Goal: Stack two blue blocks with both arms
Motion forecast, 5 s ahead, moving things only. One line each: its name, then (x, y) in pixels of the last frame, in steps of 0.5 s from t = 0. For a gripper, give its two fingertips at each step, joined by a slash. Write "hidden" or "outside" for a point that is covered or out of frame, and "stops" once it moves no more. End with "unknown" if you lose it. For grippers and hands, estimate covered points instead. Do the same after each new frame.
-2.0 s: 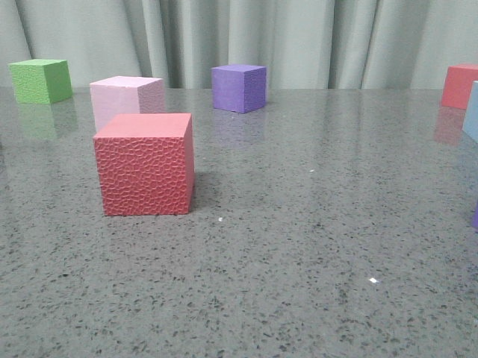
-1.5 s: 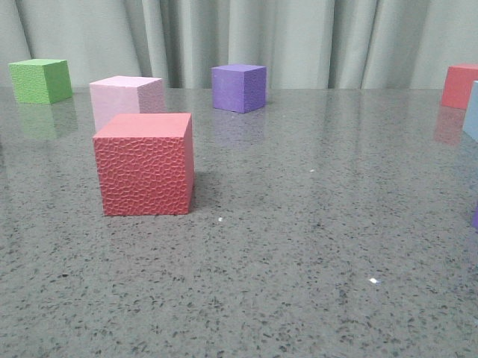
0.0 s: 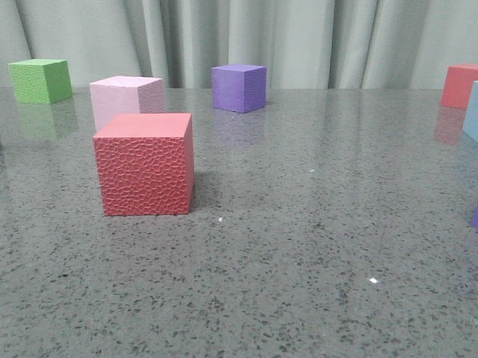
light blue block: (477, 112) (477, 112) (477, 112) (477, 112) (477, 112) (477, 112) (477, 112) (477, 112) (477, 112) (477, 112) (477, 92)
robot's right gripper: outside outside outside outside outside outside outside outside (476, 106)/outside outside outside

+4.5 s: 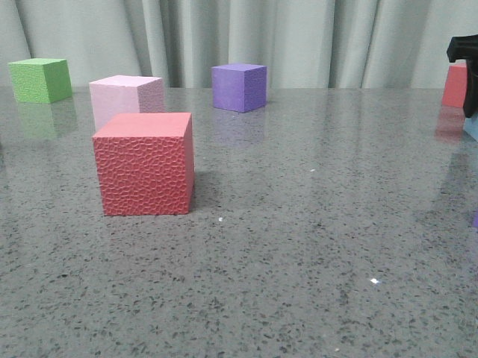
light blue block: (477, 112) (477, 92) (433, 51) (346, 35) (300, 60) (275, 79) (278, 86) (274, 102) (270, 104) (268, 109) (267, 111)
robot's right gripper: outside outside (402, 44)/(447, 48) (314, 28)/(356, 37) (263, 51)/(305, 57) (251, 78)/(292, 81) (256, 80)/(297, 82) (252, 100)/(292, 102) (247, 103)/(287, 106) (240, 102)/(292, 106) (239, 101)/(293, 105)

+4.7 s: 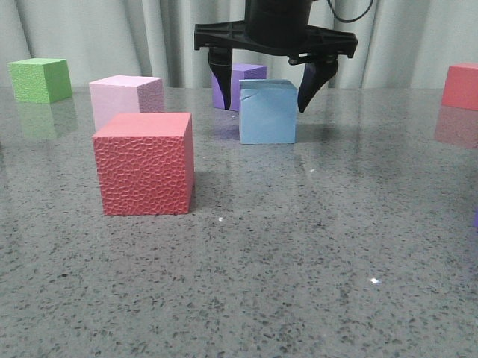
robot's right gripper: (240, 102)/(293, 106) (241, 78)/(296, 84) outside outside outside outside outside outside outside stops

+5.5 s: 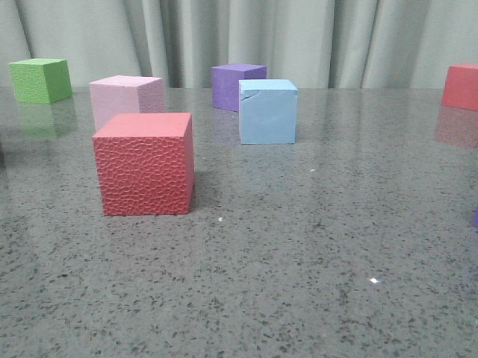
light blue block: hidden hidden hidden hidden hidden hidden (0, 27) (19, 9) (119, 0) (208, 0) (224, 0)

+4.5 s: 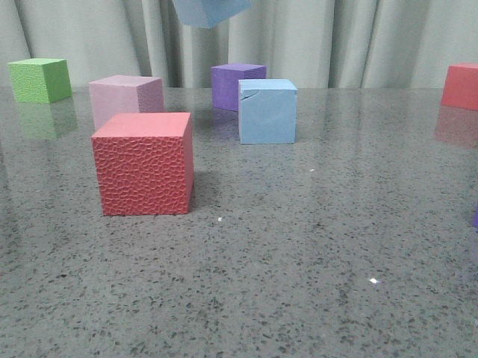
light blue block: (208, 0) (224, 0) (248, 2) (267, 18) (263, 31) (261, 32) (261, 39) (261, 44) stops
robot's left gripper: outside outside outside outside outside/(248, 0) outside/(246, 2) (239, 8)/(247, 18) stops

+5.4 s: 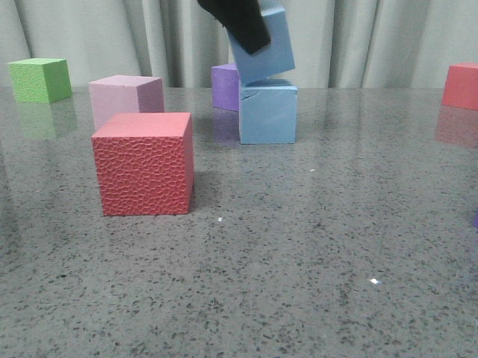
light blue block: (260, 45) (260, 45) (259, 45) (257, 54) stops
robot's left gripper: (239, 10)/(246, 20) (239, 10)/(246, 20) (239, 10)/(246, 21) (238, 9)/(247, 22) (240, 7)/(249, 22) outside outside outside outside outside outside

